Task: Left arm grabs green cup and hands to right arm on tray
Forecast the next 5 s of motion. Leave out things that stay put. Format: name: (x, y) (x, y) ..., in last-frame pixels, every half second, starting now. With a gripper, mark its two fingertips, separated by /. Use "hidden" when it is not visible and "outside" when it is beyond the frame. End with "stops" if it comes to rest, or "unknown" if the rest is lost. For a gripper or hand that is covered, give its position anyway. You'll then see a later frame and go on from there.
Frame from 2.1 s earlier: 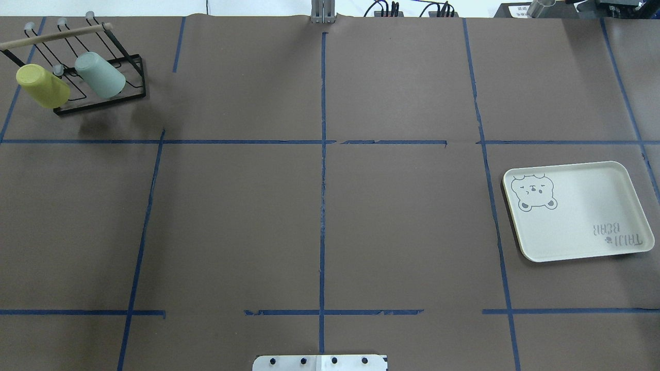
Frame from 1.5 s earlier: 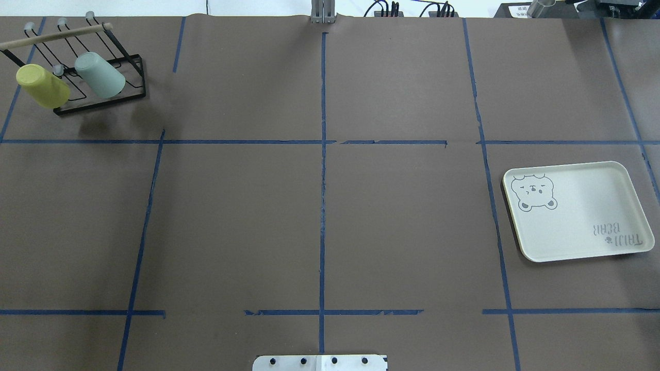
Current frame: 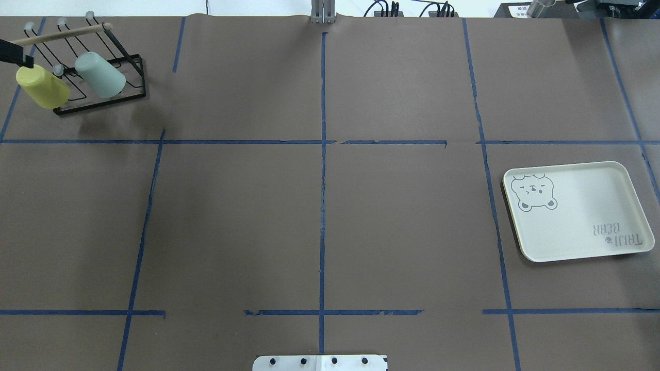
robot's left gripper: outside/(32, 63) (47, 50)/(86, 48) (71, 58)/(109, 56) (73, 61)/(111, 59) (77, 63)/(114, 61) (81, 66)/(117, 65) (82, 68)/(118, 67) (81, 68)/(118, 67) (83, 66)/(120, 65) stops

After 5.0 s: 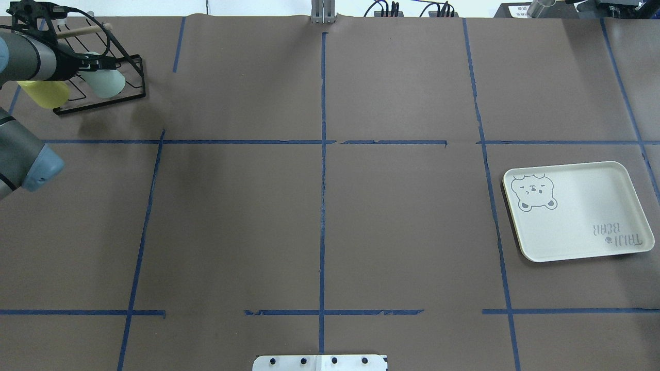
pale green cup: (101, 75) (99, 73) (87, 59) (82, 48) (88, 45) (142, 67) (212, 94) (258, 119) (281, 140) (297, 158) (307, 168)
robot's left gripper: (79, 64)/(115, 64) (83, 63)/(109, 63) (72, 49)/(100, 50) (39, 19)/(71, 21) (54, 24)/(85, 19) (120, 57)/(145, 43) (193, 91)/(211, 71) (246, 120)/(260, 95) (267, 136)/(275, 108) (284, 157)/(291, 129) (295, 167)/(301, 139)
robot's right gripper: outside outside outside outside outside (654, 169)/outside (581, 146)/(605, 155) (502, 129)/(515, 148) (447, 132)/(446, 160) (395, 150)/(388, 181) (359, 147)/(355, 179)

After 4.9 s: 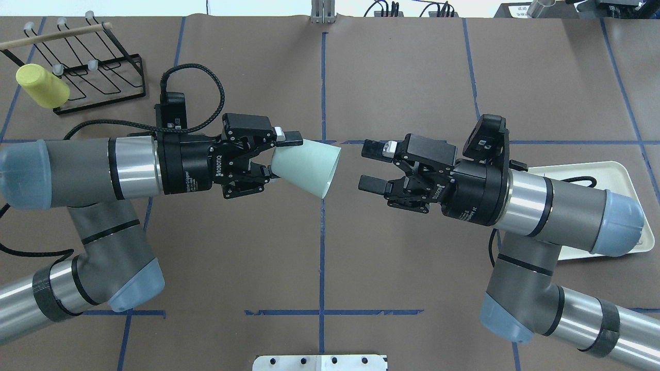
pale green cup: (306, 167) (310, 170) (311, 171) (311, 171) (310, 172) (310, 171) (311, 168) (312, 168) (321, 169) (376, 162) (430, 154)
robot's left gripper: (294, 166)/(300, 138) (297, 170)/(304, 142) (299, 170)/(306, 142) (299, 170)/(306, 142) (299, 170)/(306, 142) (299, 170)/(306, 142) (298, 171)/(305, 141) (290, 173)/(300, 133) (274, 145)/(284, 105) (234, 128)/(258, 100) (144, 118)/(179, 109)
robot's right gripper: (364, 148)/(359, 180) (340, 139)/(340, 172) (326, 131)/(329, 166) (314, 127)/(319, 159) (308, 136)/(313, 161) (306, 142)/(309, 157) (306, 149)/(306, 152) (306, 150)/(306, 152) (309, 156)/(309, 158) (338, 146)/(339, 147) (400, 150)/(402, 150)

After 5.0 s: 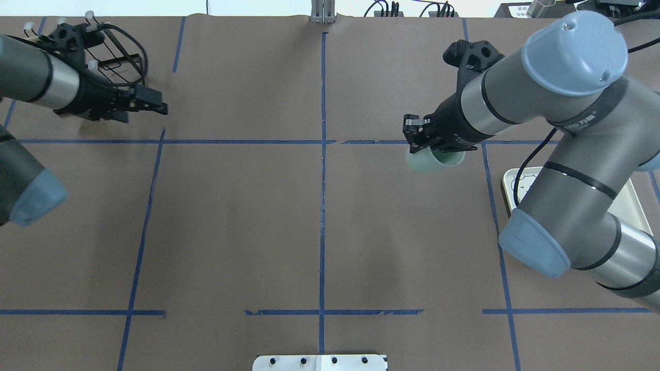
pale green cup: (435, 154) (526, 146) (601, 144) (627, 159) (619, 173) (606, 187) (594, 200) stops
robot's left gripper: (133, 117)/(168, 109) (2, 102)/(41, 112) outside outside outside outside outside outside outside outside outside
robot's right gripper: (409, 150)/(410, 151) (499, 148)/(501, 147) (569, 147)/(571, 146) (602, 166)/(604, 166) (596, 177)/(597, 177) (577, 197)/(579, 196) (571, 203)/(577, 202) (562, 197)/(592, 193) (625, 181)/outside outside outside

